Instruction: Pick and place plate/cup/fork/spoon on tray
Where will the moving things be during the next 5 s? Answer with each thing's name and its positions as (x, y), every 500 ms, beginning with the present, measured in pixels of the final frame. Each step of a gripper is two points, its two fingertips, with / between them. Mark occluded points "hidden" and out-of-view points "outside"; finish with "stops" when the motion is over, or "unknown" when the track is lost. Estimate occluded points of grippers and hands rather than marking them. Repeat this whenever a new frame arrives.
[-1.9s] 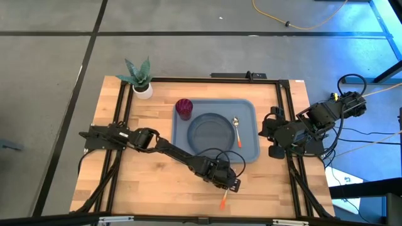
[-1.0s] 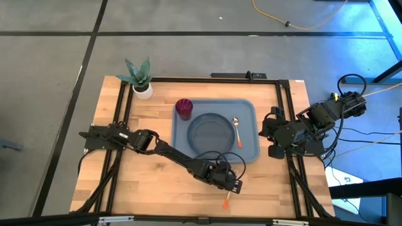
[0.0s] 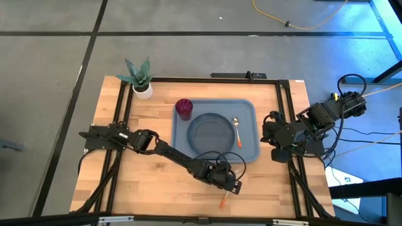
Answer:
orange-handled fork: (229, 189) (230, 187) (227, 180) (230, 176) (231, 172) (232, 172) (232, 173) (233, 174) (238, 168) (244, 160) (251, 153)
robot's left gripper: (232, 184)/(232, 184) (238, 185)/(238, 185) (231, 176)/(231, 176) (233, 170)/(233, 170) (234, 166)/(234, 166) (233, 168)/(233, 168) (235, 168)/(235, 168) (235, 168)/(235, 168) (234, 167)/(236, 169) (233, 161)/(235, 163) (226, 159)/(228, 161)
robot's right gripper: (262, 141)/(262, 141) (260, 144)/(260, 144) (255, 151)/(255, 150) (251, 152)/(251, 150) (253, 155)/(252, 152) (249, 157)/(248, 155) (247, 158)/(246, 155) (246, 157)/(246, 156) (246, 157)/(246, 157) (249, 156)/(249, 156) (255, 145)/(255, 145)

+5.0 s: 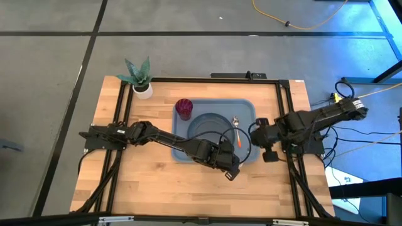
orange-handled fork: (251, 153) (252, 144) (253, 136) (250, 135) (246, 132) stops
robot's left gripper: (226, 159)/(228, 161) (226, 160)/(228, 162) (226, 161)/(228, 163) (226, 161)/(228, 164) (226, 162)/(228, 164) (226, 161)/(228, 164) (225, 162)/(227, 164) (225, 162)/(227, 164) (210, 151)/(212, 153) (201, 127)/(201, 127) (181, 111)/(181, 111)
robot's right gripper: (255, 145)/(255, 145) (260, 130)/(260, 130) (258, 121)/(258, 121) (254, 117)/(254, 117) (248, 114)/(248, 114) (245, 115)/(245, 113) (246, 114)/(245, 111) (249, 114)/(248, 112) (247, 110)/(247, 108) (259, 97)/(259, 97) (256, 100)/(256, 99)

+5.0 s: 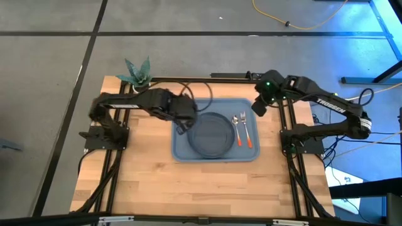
orange-handled fork: (246, 130) (246, 130) (246, 130) (246, 130) (246, 131) (246, 131) (244, 131) (243, 132) (242, 137) (240, 141) (239, 145)
blue rectangular tray: (215, 130) (215, 130) (215, 130) (215, 130) (215, 130) (215, 130) (213, 131) (211, 133) (209, 137) (208, 138) (206, 140)
round blue plate: (211, 135) (211, 135) (211, 135) (211, 135) (211, 135) (210, 135) (209, 135) (207, 138) (205, 141) (203, 144) (201, 146)
purple cup: hidden (184, 109) (184, 109) (184, 109) (184, 109) (183, 109) (181, 110) (180, 112) (178, 115) (177, 116) (175, 118)
orange-handled spoon: (237, 131) (237, 131) (237, 131) (237, 131) (237, 131) (237, 131) (235, 131) (234, 133) (232, 138) (231, 141) (229, 145)
robot's left gripper: (181, 111)/(181, 111) (172, 123)/(172, 123) (167, 133)/(167, 133) (168, 135)/(168, 135) (169, 135)/(169, 135) (170, 135)/(170, 135) (169, 135)/(169, 135) (168, 140)/(168, 140) (165, 141)/(165, 141) (164, 144)/(164, 144) (163, 140)/(163, 140)
robot's right gripper: (256, 100)/(256, 99) (259, 102)/(259, 102) (260, 112)/(260, 112) (260, 116)/(260, 116) (259, 119)/(260, 119) (254, 122)/(254, 122) (252, 124)/(252, 123) (251, 125)/(251, 125) (250, 131)/(250, 131) stops

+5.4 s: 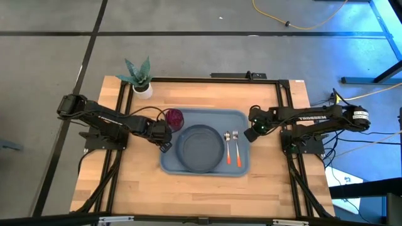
robot's left gripper: (163, 139)/(163, 139) (167, 146)/(167, 146) (171, 140)/(171, 140) (159, 118)/(159, 118) (145, 110)/(145, 110) (136, 106)/(136, 106) (132, 105)/(132, 105) (141, 112)/(141, 112) (154, 122)/(154, 122) (158, 131)/(158, 131) (158, 134)/(158, 134)
robot's right gripper: (252, 133)/(252, 133) (245, 124)/(245, 124) (239, 117)/(239, 117) (250, 101)/(250, 101) (272, 103)/(272, 103) (294, 111)/(294, 111) (289, 118)/(289, 118) (276, 120)/(276, 120) (260, 122)/(259, 122) (254, 129)/(254, 129) (255, 130)/(254, 130)

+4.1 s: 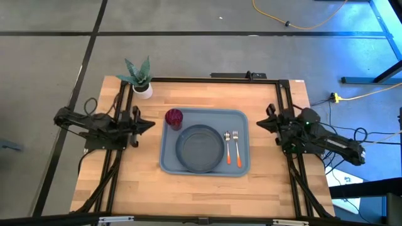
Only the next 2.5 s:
robot's left gripper: (155, 123)/(155, 123) (158, 133)/(158, 133) stops

